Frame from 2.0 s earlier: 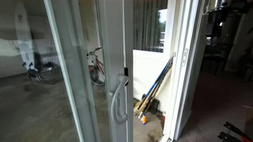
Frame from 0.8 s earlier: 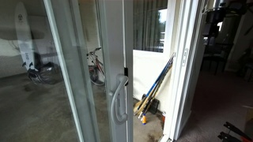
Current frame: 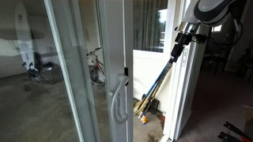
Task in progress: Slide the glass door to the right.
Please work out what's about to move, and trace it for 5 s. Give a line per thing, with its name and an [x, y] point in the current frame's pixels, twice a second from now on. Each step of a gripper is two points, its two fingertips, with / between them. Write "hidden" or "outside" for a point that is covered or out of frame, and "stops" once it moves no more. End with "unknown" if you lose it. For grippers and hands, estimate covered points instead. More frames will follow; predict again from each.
gripper: [174, 62]/[171, 63] [163, 68]/[162, 70] [155, 68]/[156, 71] [151, 73]/[155, 77] [150, 77]/[156, 82] [151, 82]/[159, 88] [152, 84]/[160, 90] [149, 85]/[157, 92] [141, 84]/[147, 95] [138, 79]/[139, 88] [136, 69]/[136, 77]

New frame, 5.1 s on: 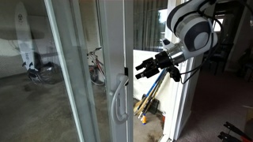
sliding screen door with black handle: [68, 75] [68, 75] [68, 75] [68, 75] [68, 75] [71, 74] [76, 73] [81, 73] stops
gripper: [136, 69]/[136, 77] [132, 63]/[132, 70] [129, 61]/[128, 68] [122, 58]/[121, 65] [123, 59]/[122, 67] [126, 58]/[123, 66] [139, 56]/[135, 63] [147, 55]/[142, 61] [162, 68]/[157, 75] [162, 78]/[158, 86] [150, 73]/[145, 81]

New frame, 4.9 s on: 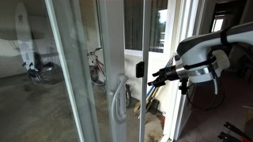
gripper: [153, 76]/[149, 84] [147, 70]/[142, 77] [147, 69]/[142, 76] [153, 65]/[147, 71] [153, 66]/[148, 71] [146, 67]/[143, 74] [148, 63]/[144, 69] [146, 64]/[143, 69] [144, 67]/[143, 69] [140, 69]/[140, 69] [140, 69]/[140, 69]

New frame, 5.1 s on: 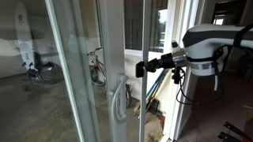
sliding screen door with black handle: [81, 73] [84, 72] [87, 72] [89, 71] [89, 71] [88, 71] [88, 71] [88, 71] [88, 71] [91, 71] [95, 70]
gripper: [140, 68]/[140, 68] [144, 66]/[144, 66] [148, 65]/[148, 65] [155, 62]/[155, 62] [158, 61]/[158, 61] [152, 63]/[152, 63] [151, 64]/[151, 64] [148, 65]/[148, 65] [149, 64]/[149, 64] [153, 63]/[153, 63] [158, 61]/[158, 61]

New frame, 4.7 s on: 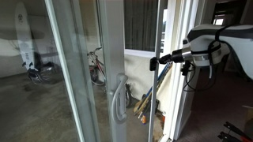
gripper: [155, 62]/[155, 62] [160, 60]/[160, 60] [166, 58]/[166, 58] [168, 58]/[168, 58] [159, 62]/[159, 62] [159, 62]/[159, 62] [160, 61]/[160, 61] [170, 57]/[170, 57] [163, 61]/[163, 61] [159, 61]/[159, 61] [159, 61]/[159, 61]

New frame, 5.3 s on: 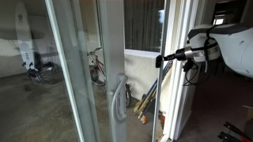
sliding screen door with black handle: [98, 70] [100, 69] [104, 69] [108, 68] stops
gripper: [160, 60]/[160, 60] [163, 59]/[163, 59] [167, 58]/[167, 58] [174, 56]/[174, 56] [180, 56]/[180, 56] [172, 61]/[172, 61] [168, 64]/[167, 64] [168, 64]/[167, 64] [164, 65]/[164, 65] [165, 58]/[165, 58] [166, 56]/[166, 56]

